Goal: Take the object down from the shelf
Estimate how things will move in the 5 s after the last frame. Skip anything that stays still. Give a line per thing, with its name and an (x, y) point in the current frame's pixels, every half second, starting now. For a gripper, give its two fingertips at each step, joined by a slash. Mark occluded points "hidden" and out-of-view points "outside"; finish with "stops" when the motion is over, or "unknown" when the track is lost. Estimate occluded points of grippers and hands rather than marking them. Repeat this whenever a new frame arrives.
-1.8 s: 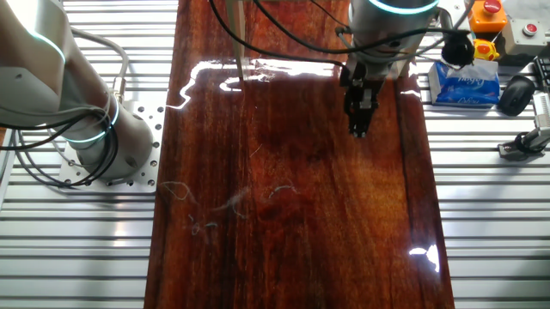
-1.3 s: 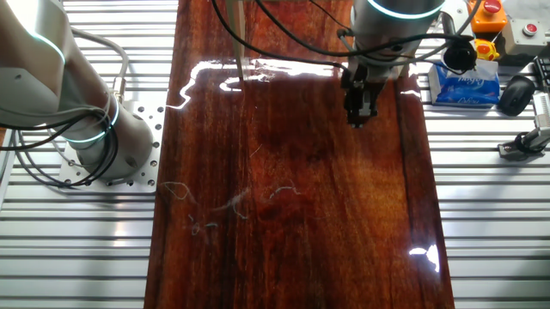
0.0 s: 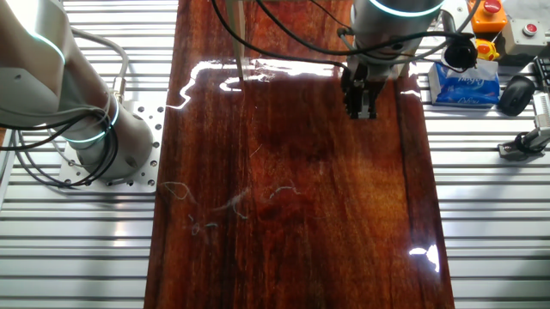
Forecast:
gripper: (350, 113)/(350, 113) (350, 113)/(350, 113) (349, 113)/(349, 113) (349, 111)/(349, 111) (349, 111)/(349, 111) (349, 111)/(349, 111) (351, 99)/(351, 99) (348, 71)/(348, 71) (349, 72)/(349, 72) (341, 51)/(341, 51) (338, 38)/(338, 38)

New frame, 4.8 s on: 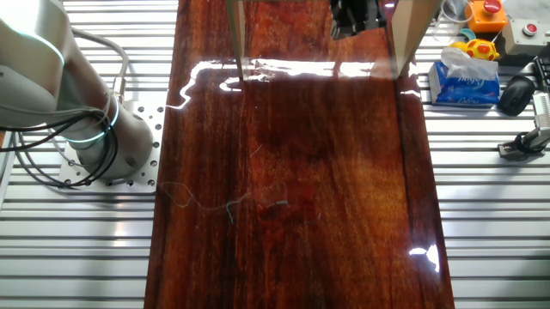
gripper: (337, 38)/(337, 38) (338, 38)/(338, 38) (344, 13)/(344, 13) outside outside outside outside outside outside outside outside

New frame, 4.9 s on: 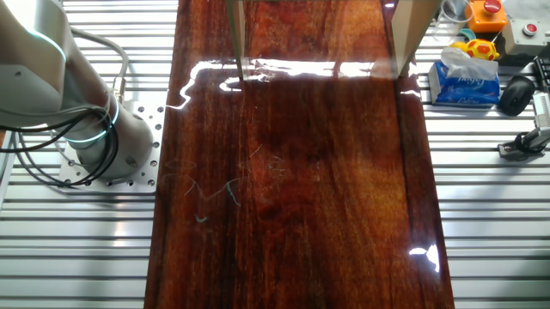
gripper: outside outside outside outside outside outside outside outside outside outside outside/(358, 37)

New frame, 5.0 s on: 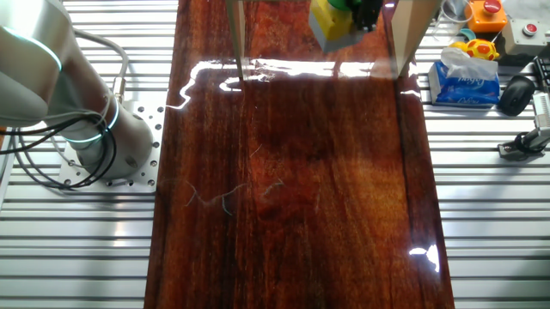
yellow box with green button: (338, 19) (340, 29) (339, 48) (339, 66) (337, 75) (334, 92) (333, 99) (333, 106) (339, 124) (339, 127) (339, 136)
gripper: outside/(355, 33) (342, 3)/(359, 39) (343, 23)/(357, 61) (339, 44)/(356, 81) (340, 44)/(357, 81) (335, 78)/(350, 113) (333, 84)/(349, 119) (333, 82)/(348, 117) (342, 103)/(352, 137) (341, 108)/(351, 142) (344, 111)/(351, 145)

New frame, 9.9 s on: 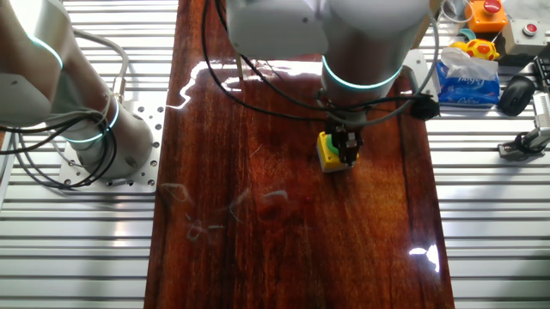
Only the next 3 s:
gripper: (332, 123)/(341, 158) (335, 131)/(341, 152) (337, 141)/(337, 141) (338, 153)/(338, 153) (345, 170)/(345, 170) (344, 174)/(344, 174) (345, 188)/(345, 188)

